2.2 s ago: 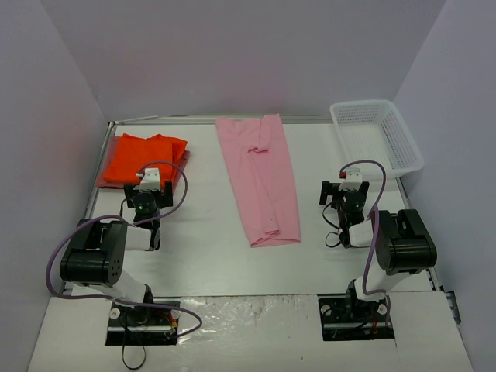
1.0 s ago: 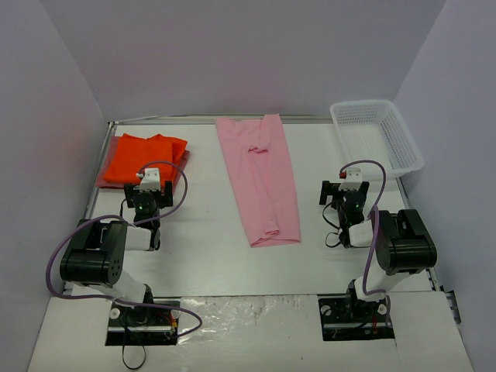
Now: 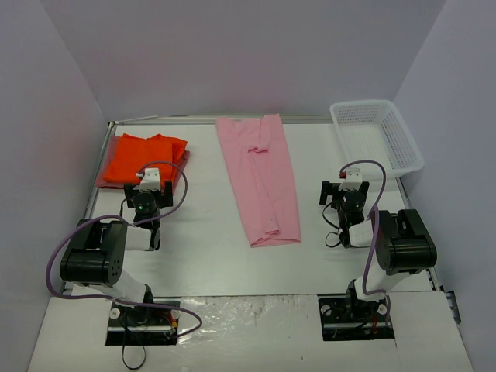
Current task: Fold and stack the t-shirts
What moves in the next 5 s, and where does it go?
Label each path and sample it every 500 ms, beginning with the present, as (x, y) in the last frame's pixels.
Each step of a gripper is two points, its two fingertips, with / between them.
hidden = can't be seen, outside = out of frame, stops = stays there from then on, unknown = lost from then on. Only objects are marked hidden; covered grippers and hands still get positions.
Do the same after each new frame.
robot's left gripper: (137, 190)/(162, 189) (137, 190)/(162, 189) (137, 190)/(162, 189) (137, 190)/(162, 189) (137, 191)/(162, 189) (137, 189)/(162, 186) (149, 174)/(177, 169) (182, 183)/(205, 179) (195, 198)/(212, 195) (204, 211)/(218, 204) (216, 228)/(229, 219)
robot's right gripper: (326, 189)/(351, 189) (326, 189)/(351, 189) (326, 189)/(351, 189) (326, 189)/(351, 189) (328, 186)/(353, 187) (325, 173)/(350, 174) (307, 165)/(334, 165) (292, 175)/(311, 180) (293, 182)/(312, 187) (293, 195)/(310, 201) (295, 201)/(314, 209)

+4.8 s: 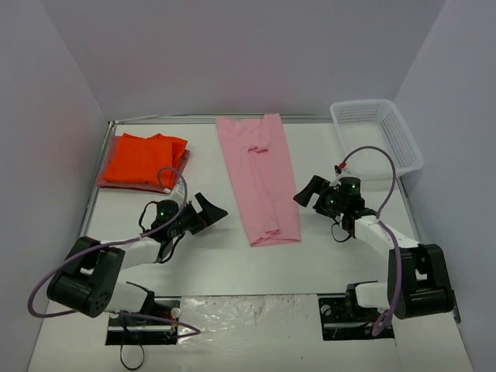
pink t-shirt: (260, 177) (260, 177) (260, 177) (260, 177) (260, 177) (261, 177) (261, 177) (261, 178) (260, 182) (257, 188) (257, 189)
robot's left gripper: (213, 221)/(227, 213) (234, 232)/(245, 224) (247, 233)/(252, 228) (248, 239)/(252, 235) (247, 241)/(252, 238) (256, 239)/(259, 237) (256, 239)/(259, 238) (254, 241)/(256, 240) (251, 245)/(251, 245) (242, 252)/(242, 252) (240, 250)/(240, 250)
robot's right gripper: (295, 199)/(314, 206) (296, 215)/(313, 223) (296, 216)/(311, 224) (295, 218)/(309, 225) (295, 221)/(308, 229) (292, 221)/(304, 227) (293, 230)/(301, 233) (296, 240)/(298, 240) (297, 242)/(297, 242) (296, 248)/(296, 248) (295, 241)/(295, 241)

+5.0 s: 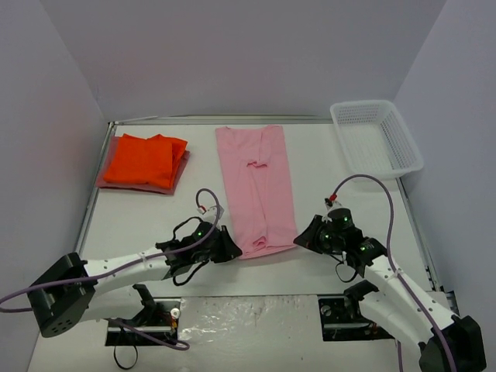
pink t-shirt: (257, 189) (256, 185) (255, 181) (253, 177) (254, 179) (255, 184) (256, 188) (256, 188) (255, 184) (254, 180) (254, 177)
robot's left gripper: (240, 250)/(240, 250) (236, 241)/(236, 241) (235, 231)/(235, 231) (230, 219)/(230, 219) (231, 226)/(231, 226) (233, 239)/(233, 239) (234, 247)/(234, 247) (234, 246)/(234, 246) (234, 237)/(234, 237) (233, 223)/(233, 223) (228, 211)/(228, 211)
robot's right gripper: (295, 242)/(295, 242) (294, 229)/(294, 229) (291, 218)/(291, 218) (285, 207)/(285, 207) (288, 213)/(288, 213) (293, 231)/(293, 231) (294, 240)/(294, 240) (295, 240)/(295, 240) (293, 228)/(293, 228) (291, 213)/(291, 213) (285, 202)/(285, 202)

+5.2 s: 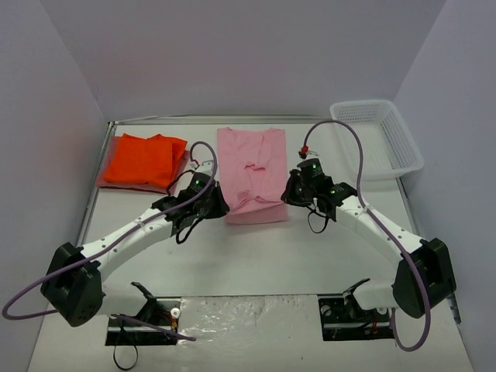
robot's left gripper: (227, 208)/(227, 208) (228, 196)/(228, 196) (226, 189)/(226, 189) (229, 178)/(229, 178) (230, 178)/(230, 178) (223, 178)/(237, 176) (220, 178)/(236, 175) (213, 183)/(229, 180) stops
robot's right gripper: (283, 198)/(283, 198) (284, 186)/(284, 186) (278, 178)/(278, 178) (277, 170)/(277, 170) (278, 169)/(278, 169) (273, 167)/(281, 170) (273, 170)/(282, 173) (260, 185)/(260, 185) (254, 189)/(254, 189) (253, 186)/(253, 186) (248, 178)/(248, 178)

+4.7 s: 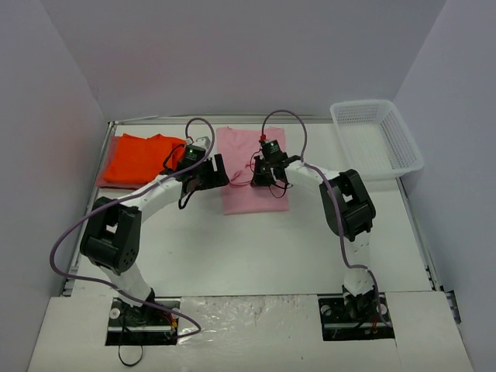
pink t-shirt: (253, 170) (253, 170) (253, 170) (253, 170) (253, 170) (253, 170) (253, 170) (253, 170) (253, 171) (254, 174) (251, 189)
robot's left gripper: (211, 184)/(228, 181) (211, 186)/(227, 182) (211, 187)/(229, 184) (210, 209)/(227, 205) (214, 215)/(230, 210) (222, 210)/(236, 205) (225, 210)/(236, 206) (227, 209)/(238, 205) (229, 211)/(232, 210) (232, 211)/(232, 211) (232, 232)/(232, 232)
robot's right gripper: (251, 185)/(251, 185) (248, 173)/(248, 173) (252, 164)/(252, 164) (266, 181)/(275, 182) (282, 205)/(292, 207) (287, 204)/(297, 207) (284, 203)/(291, 205) (283, 203)/(288, 204) (284, 204)/(286, 204) (285, 206)/(285, 206) (286, 224)/(286, 224)

